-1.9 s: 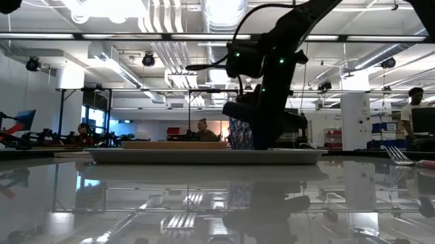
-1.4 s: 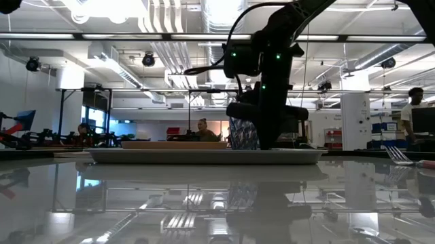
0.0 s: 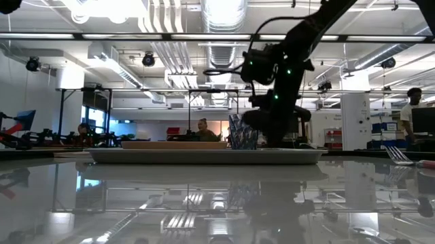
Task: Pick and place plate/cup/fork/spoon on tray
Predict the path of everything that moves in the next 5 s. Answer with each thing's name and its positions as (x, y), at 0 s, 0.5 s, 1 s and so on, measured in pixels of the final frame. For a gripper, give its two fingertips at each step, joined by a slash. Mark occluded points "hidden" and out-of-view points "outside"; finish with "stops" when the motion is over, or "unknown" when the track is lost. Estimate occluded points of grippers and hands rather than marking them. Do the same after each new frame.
fork with pink handle: (419, 161) (419, 161) (419, 161) (419, 161) (419, 161) (419, 161) (414, 158) (382, 139) (315, 122) (263, 133) (258, 143)
robot's right gripper: (265, 143)/(265, 143) (267, 150)/(267, 150) (260, 134)/(260, 134) (315, 112)/(315, 112) (402, 130)/(409, 129) (408, 148)/(429, 147) (418, 156)/(424, 156) (375, 128)/(377, 128) (293, 108)/(294, 108) (251, 134)/(252, 135) (249, 141)/(250, 141)

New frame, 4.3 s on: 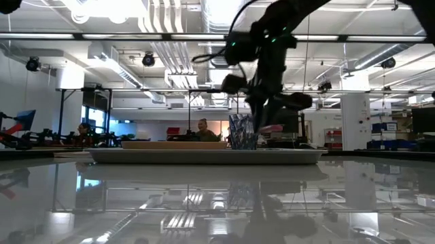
fork with pink handle: (264, 129) (260, 140) (257, 145) hidden hidden hidden hidden hidden hidden hidden hidden
robot's left gripper: outside outside outside outside outside outside outside outside outside outside (127, 7)/outside
robot's right gripper: (255, 126)/(256, 126) (249, 140)/(250, 140) (252, 144)/(253, 144) (250, 147)/(251, 147) (244, 146)/(253, 147) (237, 138)/(245, 139) (239, 139)/(239, 139) (241, 150)/(241, 150) (247, 151)/(247, 151) (232, 123)/(232, 123) (213, 77)/(213, 77)

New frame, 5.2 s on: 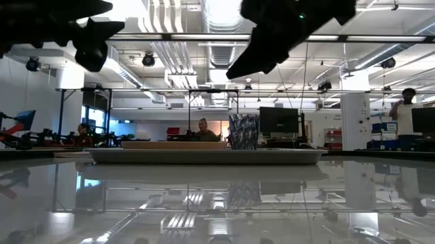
robot's left gripper: (121, 19)/(112, 4) (117, 51)/(108, 38) (121, 53)/(113, 40) (104, 21)/(100, 16) (92, 21)/(92, 21) (87, 37)/(87, 37) (86, 44)/(86, 44) (87, 46)/(87, 46) stops
robot's right gripper: (221, 69)/(221, 69) (255, 47)/(255, 47) (294, 40)/(294, 40) (317, 34)/(317, 34) (319, 34)/(319, 34) (323, 43)/(323, 43) (327, 45)/(327, 45) (332, 51)/(332, 51) (329, 59)/(329, 59) (327, 65)/(327, 65) (335, 89)/(335, 89)

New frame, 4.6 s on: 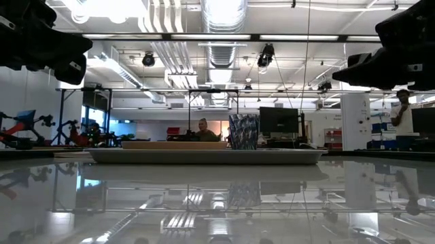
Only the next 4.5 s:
robot's right gripper: (328, 67)/(328, 67) (336, 91)/(335, 91) (336, 91)/(336, 91) (336, 91)/(336, 91) (332, 65)/(332, 65) (336, 40)/(336, 40) (337, 34)/(337, 34) (335, 40)/(335, 40) stops

